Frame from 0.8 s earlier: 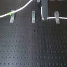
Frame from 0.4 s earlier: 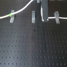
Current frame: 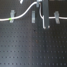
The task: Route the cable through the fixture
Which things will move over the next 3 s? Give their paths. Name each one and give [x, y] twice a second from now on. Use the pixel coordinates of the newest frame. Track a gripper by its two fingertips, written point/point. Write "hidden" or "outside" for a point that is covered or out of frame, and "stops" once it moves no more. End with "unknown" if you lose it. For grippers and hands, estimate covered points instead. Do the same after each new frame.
white cable with tape marks: [34, 3] [33, 5] [33, 7] [33, 9] [32, 12] [33, 13] [33, 13]
robot gripper: [38, 7]/[38, 5] [34, 8]/[34, 6] [29, 10]/[30, 8] [28, 11]/[29, 9] [29, 14]/[29, 12] [29, 14]/[29, 12] [29, 15]/[29, 13]

